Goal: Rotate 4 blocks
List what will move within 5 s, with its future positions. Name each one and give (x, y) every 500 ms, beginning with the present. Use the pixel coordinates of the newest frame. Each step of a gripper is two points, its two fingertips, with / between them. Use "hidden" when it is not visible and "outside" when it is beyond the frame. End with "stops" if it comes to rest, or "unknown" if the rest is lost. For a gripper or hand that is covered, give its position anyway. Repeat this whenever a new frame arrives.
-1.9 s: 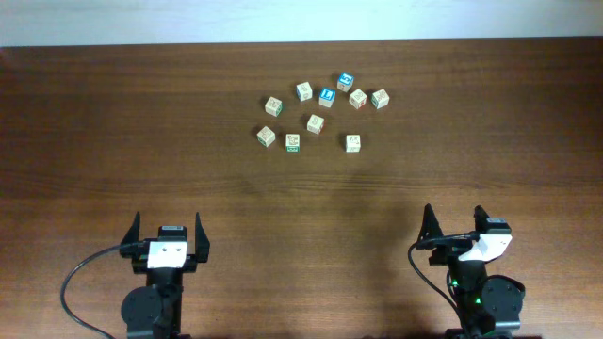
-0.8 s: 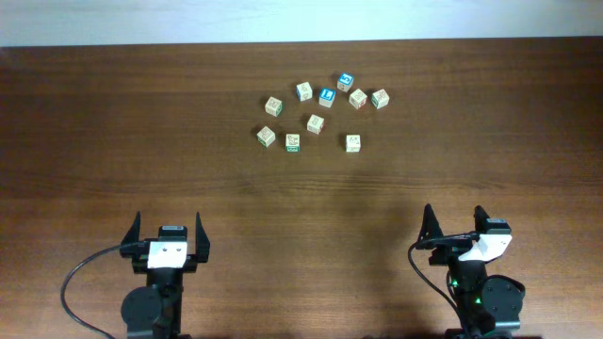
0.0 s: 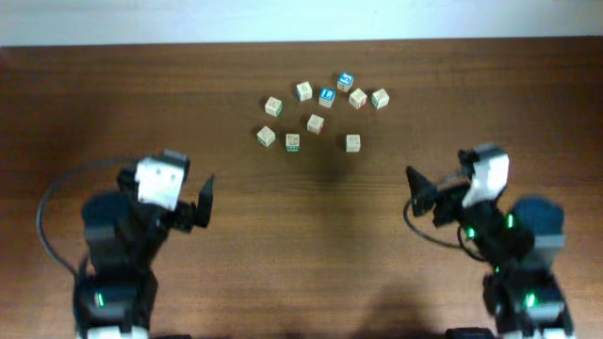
wooden block with red side: (352, 143) (352, 143) (354, 144) (354, 157) (352, 186) stops
wooden block with green B: (292, 142) (292, 142) (292, 142) (292, 142) (292, 142) (303, 158) (313, 174) (323, 186) (329, 186) stops
robot's left gripper: (155, 161)/(209, 176) (186, 96)/(225, 104) (197, 107)/(234, 113) (197, 108)/(234, 113) (197, 109)/(234, 114) (160, 114)/(203, 107) (134, 121)/(177, 107) stops
robot's right gripper: (410, 168)/(457, 153) (340, 113)/(377, 103) (343, 135)/(365, 134) (353, 153)/(362, 153) (343, 178)/(359, 178) (281, 131)/(300, 129) (296, 147)/(305, 146) (318, 183)/(329, 181) (304, 119)/(326, 117) (310, 126)/(321, 127) (298, 195)/(312, 192)

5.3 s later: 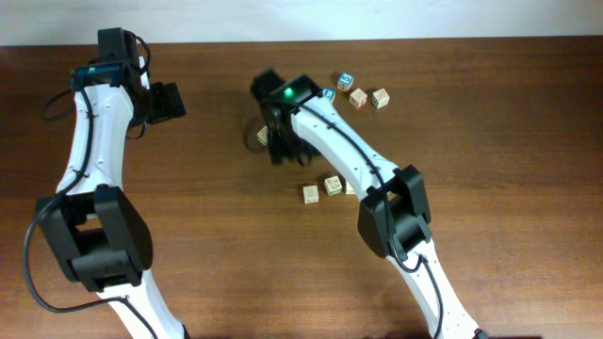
wooden block with green edge: hidden hidden hidden hidden hidden hidden (299, 169) (292, 204) stops
robot's left gripper: (134, 125)/(177, 110) (134, 125)/(177, 110) (134, 125)/(177, 110) (134, 123)/(177, 109) (134, 123)/(177, 109) (134, 123)/(177, 108) (134, 123)/(177, 108) (134, 123)/(177, 108) (134, 123)/(177, 108) (168, 122)/(207, 106) (234, 141)/(235, 140)
robot's right gripper: (284, 162)/(308, 157) (265, 99)/(286, 101) (285, 147)/(299, 148) (295, 116)/(313, 111) (277, 100)/(293, 94) (283, 105)/(292, 103) (292, 168)/(300, 167) (280, 200)/(301, 197) (279, 109)/(327, 96) (334, 182)/(386, 175) (356, 183)/(380, 188)

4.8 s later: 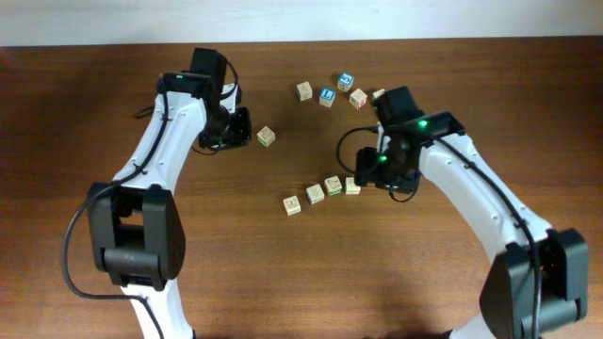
wooden block with green edge: (292, 204) (292, 204) (294, 204) (302, 202) (302, 202) (302, 202) (302, 202) hidden hidden hidden (306, 192)
robot's left gripper: (240, 143)/(246, 142) (250, 178)/(250, 178) (281, 209)/(281, 209) (296, 190)/(296, 190) (228, 153)/(228, 153) (223, 162)/(223, 162) (221, 162)/(221, 162) (179, 167)/(179, 167) (179, 169)/(179, 169) (179, 171)/(179, 171) (188, 173)/(188, 173)
robot's right gripper: (356, 180)/(383, 185) (352, 180)/(375, 183) (351, 183)/(369, 187) (351, 194)/(370, 198) (327, 149)/(345, 147) (321, 182)/(336, 179) (316, 171)/(337, 168) (297, 213)/(318, 209) (298, 209)/(312, 208) (299, 201)/(309, 200) (303, 191)/(324, 190)

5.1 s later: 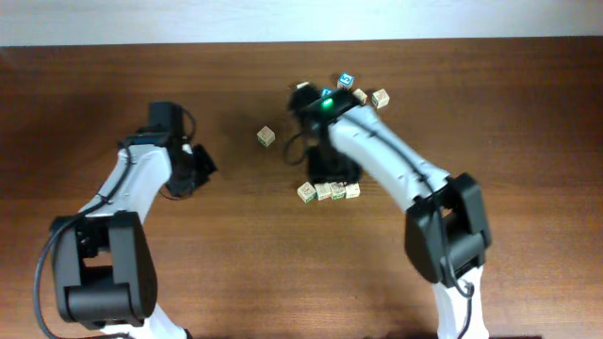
wooden block with red side: (351, 189) (351, 189) (347, 191) (342, 193) (338, 194) (334, 195) (333, 196) (333, 196) (333, 196) (333, 196) hidden
wooden block with green B: (336, 190) (336, 190) (333, 192) (328, 193) (324, 194) (321, 195) stops
pale wooden letter block: (322, 190) (322, 190) (319, 192) (315, 193) (311, 193) (307, 193) (305, 193) (305, 193) (305, 194) (305, 196) hidden
wooden block with green edge: (306, 192) (306, 192) (304, 192) (301, 192) (297, 192) (293, 191) (291, 191) (291, 192) (291, 194) (291, 196) hidden
robot's left gripper: (207, 180)/(207, 180) (280, 199)/(280, 199) (301, 191)/(301, 191) (284, 195)/(284, 195) (269, 189)/(269, 189) (186, 138)/(186, 138) stops
robot's right gripper: (327, 182)/(346, 182) (378, 180)/(392, 181) (358, 190)/(370, 190) (343, 195)/(358, 196) (352, 175)/(371, 177) (292, 164)/(304, 163) (294, 174)/(304, 174) (294, 179)/(303, 179) (294, 182)/(303, 181) (286, 177)/(309, 175) (286, 219)/(302, 216)

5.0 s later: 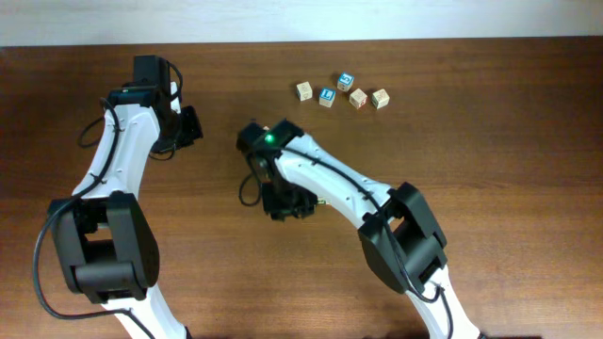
robot's left gripper: (188, 140)/(189, 140) (187, 140)/(189, 140) (187, 140)/(189, 140) (187, 140)/(189, 140) (187, 140)/(189, 140) (187, 140)/(189, 140) (228, 165)/(228, 165) (270, 182)/(270, 182) (279, 190)/(279, 190) (282, 192)/(282, 192) (286, 193)/(286, 193)
robot's right gripper: (286, 219)/(302, 216) (290, 216)/(302, 215) (291, 213)/(301, 212) (294, 211)/(300, 210) (293, 206)/(300, 205) (293, 204)/(299, 203) (357, 169)/(357, 169) (348, 194)/(348, 194) (345, 198)/(345, 198) stops

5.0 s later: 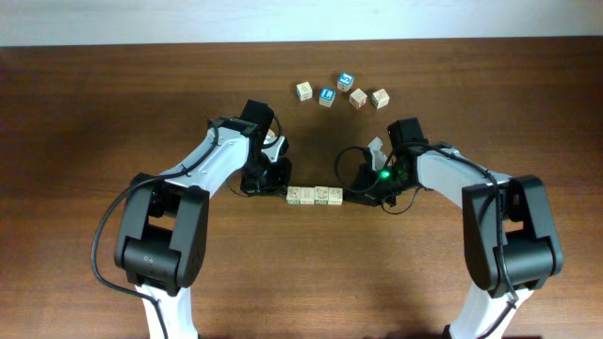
wooden block with red side: (335, 196) (331, 197) (317, 189) (303, 183) (294, 184) (283, 186) (277, 183) (272, 180) (265, 178) (263, 176) (260, 176)
wooden block with green B: (321, 195) (317, 196) (302, 191) (292, 187) (285, 188) (280, 191) (274, 188) (269, 186) (264, 184) stops
pale wooden letter block: (307, 195) (302, 196) (288, 193) (280, 191) (278, 193) (277, 195) (272, 194) (267, 192) (263, 189) stops
wooden block with green edge: (294, 195) (289, 196) (276, 194) (270, 194) (271, 197) (274, 199) (269, 198) (265, 196) stops
robot's left gripper: (286, 193)/(286, 193) (283, 194)/(283, 194) (271, 194)/(271, 194) (266, 195)/(266, 195) (265, 195)/(265, 195) (269, 193)/(269, 193) (258, 190)/(258, 190) (257, 190)/(257, 190) (247, 189)/(247, 189) (208, 183)/(208, 183) (208, 183)/(208, 183)
robot's right gripper: (345, 198)/(345, 198) (340, 199)/(340, 199) (324, 190)/(324, 190) (310, 184)/(310, 184) (297, 185)/(297, 185) (288, 189)/(288, 189) (280, 185)/(280, 185) (276, 180)/(276, 180) (269, 179)/(270, 179) (267, 173)/(267, 173) (262, 175)/(262, 175)

